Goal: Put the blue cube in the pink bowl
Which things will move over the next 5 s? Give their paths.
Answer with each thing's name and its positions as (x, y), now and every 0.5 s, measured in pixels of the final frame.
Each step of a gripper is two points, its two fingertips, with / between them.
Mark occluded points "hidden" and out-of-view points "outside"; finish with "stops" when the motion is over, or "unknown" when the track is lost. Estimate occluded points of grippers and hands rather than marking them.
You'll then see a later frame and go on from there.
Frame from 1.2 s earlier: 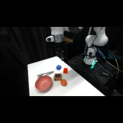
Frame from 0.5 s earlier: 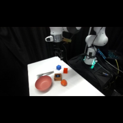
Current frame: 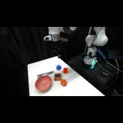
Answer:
blue cube: (59, 67) (59, 67) (59, 67) (59, 67) (59, 67) (59, 67) (59, 67) (59, 67) (58, 67) (58, 67) (58, 65)
gripper: (54, 55)/(59, 58) (54, 54)/(59, 57) (56, 57)/(60, 59) (56, 59)/(60, 62) (56, 61)/(61, 64) (57, 63)/(61, 65) (57, 64)/(61, 67) (57, 66)/(61, 68) (58, 67)/(60, 68) (58, 67)/(60, 68) (57, 65)/(59, 66)

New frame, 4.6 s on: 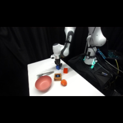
blue cube: (58, 67) (58, 64) (58, 61) (57, 61) (54, 64) (48, 66) (45, 71) (43, 76) (44, 81) (45, 83) (45, 85)
gripper: (58, 67)/(60, 68) (57, 64)/(59, 65) (57, 60)/(59, 62) (56, 59)/(59, 61) (54, 62)/(56, 64) (48, 65)/(50, 67) (43, 68)/(46, 70) (43, 74)/(46, 76) (44, 80)/(46, 82) (44, 82)/(47, 85) (42, 78)/(46, 83)

